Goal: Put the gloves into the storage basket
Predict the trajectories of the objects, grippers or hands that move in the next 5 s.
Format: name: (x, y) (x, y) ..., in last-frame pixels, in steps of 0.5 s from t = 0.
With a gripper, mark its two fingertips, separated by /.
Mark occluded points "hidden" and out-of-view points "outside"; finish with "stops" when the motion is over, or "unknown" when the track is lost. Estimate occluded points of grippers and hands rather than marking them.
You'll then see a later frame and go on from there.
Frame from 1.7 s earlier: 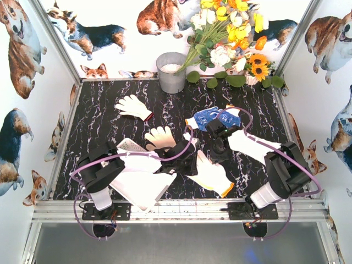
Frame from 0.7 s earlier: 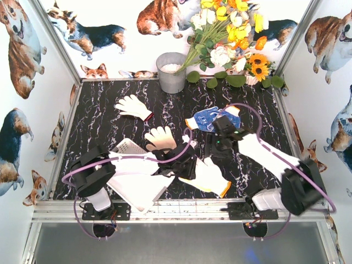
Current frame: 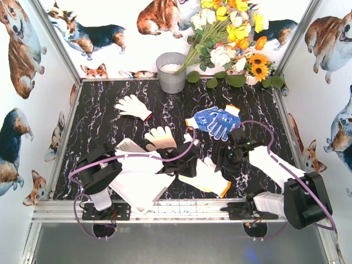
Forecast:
white glove with yellow cuff: (206, 175) (205, 172) (205, 168) (205, 166) (206, 166) (206, 166) (206, 166) (205, 166) (201, 166) (186, 163) (169, 161)
robot's left gripper: (195, 174)/(196, 175) (197, 166)/(199, 166) (198, 153)/(202, 155) (190, 154)/(200, 155) (190, 162)/(197, 161) (194, 161)/(199, 160) (197, 161)/(197, 161) (197, 159)/(197, 159) (192, 157)/(192, 157) (177, 154)/(177, 154) (159, 153)/(159, 153)
robot's right gripper: (215, 172)/(225, 175) (218, 178)/(225, 180) (216, 174)/(225, 179) (215, 173)/(223, 178) (213, 174)/(219, 178) (212, 175)/(216, 178) (212, 176)/(213, 177) (213, 176)/(213, 176) (208, 172)/(209, 172) (193, 166)/(194, 166) (175, 159)/(175, 160)

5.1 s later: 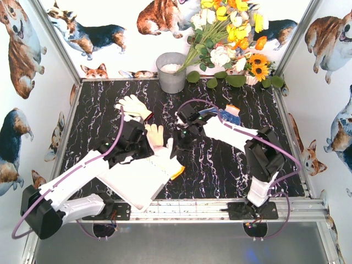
white glove with yellow cuff: (164, 160) (156, 158) (147, 160) (139, 165) (136, 172) (133, 173) (129, 171) (131, 173) stops
robot's left gripper: (154, 153)/(154, 153) (142, 152)/(142, 152) (132, 157)/(132, 157) (124, 163)/(124, 163) (120, 172)/(120, 172) (121, 178)/(121, 178) (114, 166)/(114, 166) (116, 176)/(116, 176) (122, 180)/(122, 180) (114, 176)/(123, 171) (113, 171)/(119, 167)
robot's right gripper: (171, 159)/(172, 159) (163, 157)/(163, 157) (153, 161)/(153, 161) (145, 163)/(145, 163) (142, 169)/(142, 169) (143, 174)/(144, 174) (137, 170)/(138, 170) (138, 171)/(138, 171) (143, 173)/(143, 173) (143, 172)/(144, 172) (139, 173)/(139, 173)

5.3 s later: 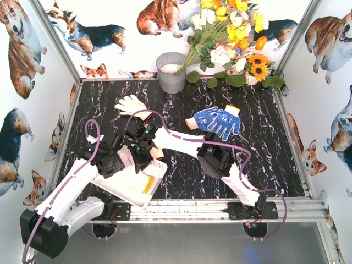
cream glove with red cuff: (151, 142) (151, 142) (151, 142) (151, 142) (151, 142) (151, 142) (151, 142) (151, 142) (151, 142) (154, 143) (179, 153)
robot's left gripper: (116, 173)/(121, 170) (111, 165)/(118, 161) (121, 165)/(128, 161) (134, 171)/(139, 168) (127, 175)/(132, 172) (124, 173)/(130, 169) (129, 136)/(140, 132) (158, 138)/(167, 137) (160, 142)/(164, 142) (165, 143)/(165, 143) (192, 153)/(192, 153)
robot's right gripper: (138, 173)/(138, 173) (132, 171)/(139, 168) (141, 161)/(149, 158) (165, 147)/(172, 146) (171, 144)/(179, 143) (176, 141)/(184, 140) (196, 135)/(206, 135) (212, 145)/(221, 146) (214, 147)/(223, 148) (214, 147)/(223, 149) (214, 150)/(224, 152)

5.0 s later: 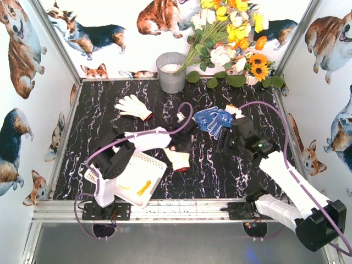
cream glove with red cuff: (178, 152) (185, 155) (185, 155) (186, 155) (192, 159) (195, 161) (192, 160) stops
robot's left gripper: (190, 152)/(190, 152) (191, 146)/(197, 146) (183, 147)/(186, 147) (182, 153)/(184, 153) (189, 157)/(191, 157) (190, 159)/(196, 159) (183, 146)/(197, 148) (151, 125)/(165, 120) (139, 123)/(149, 115) (140, 117)/(147, 110) (143, 111)/(143, 111)
robot's right gripper: (214, 149)/(223, 151) (207, 155)/(214, 158) (195, 159)/(200, 162) (195, 159)/(197, 160) (203, 164)/(203, 164) (207, 166)/(208, 167) (212, 154)/(222, 157) (210, 148)/(223, 150) (210, 146)/(223, 147) (208, 146)/(221, 148) (204, 152)/(215, 153)

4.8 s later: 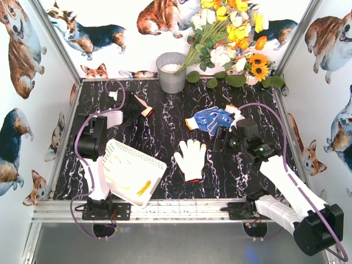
cream glove with red cuff: (191, 160) (191, 160) (191, 160) (191, 160) (191, 160) (194, 159) (209, 159) (205, 168) (199, 164) stops
cream glove with red cuff: (136, 105) (138, 106) (159, 120) (169, 131) stops
robot's left gripper: (141, 113)/(146, 108) (144, 114)/(144, 114) (165, 132)/(165, 132) (164, 142)/(168, 142) (141, 129)/(157, 126) (123, 133)/(141, 128) (122, 135)/(139, 130) (125, 138)/(142, 134) (159, 142)/(173, 142) (176, 142)/(189, 143) (162, 134)/(172, 131)
robot's right gripper: (207, 147)/(219, 148) (198, 163)/(209, 163) (198, 164)/(208, 165) (199, 170)/(208, 173) (200, 164)/(206, 168) (201, 166)/(201, 166) (225, 148)/(225, 148) (196, 170)/(206, 169) (205, 162)/(214, 164) (205, 170)/(211, 173) (205, 166)/(212, 168)

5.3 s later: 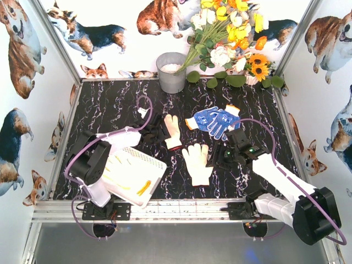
cream glove with red cuff: (168, 131) (167, 130) (172, 135) (183, 148) (185, 142) (186, 141) (188, 148) (193, 150) stops
robot's left gripper: (162, 140)/(170, 137) (161, 134)/(161, 134) (172, 127)/(172, 127) (186, 148)/(186, 148) (169, 133)/(169, 133) (183, 147)/(183, 147) (197, 156)/(198, 157) (196, 150)/(207, 156) (179, 148)/(189, 151) stops
robot's right gripper: (206, 167)/(213, 169) (208, 162)/(215, 165) (210, 163)/(217, 165) (213, 161)/(220, 164) (214, 161)/(222, 164) (214, 161)/(222, 164) (219, 160)/(227, 163) (218, 159)/(227, 163) (198, 164)/(203, 167) (195, 162)/(199, 164) (195, 160)/(196, 161)

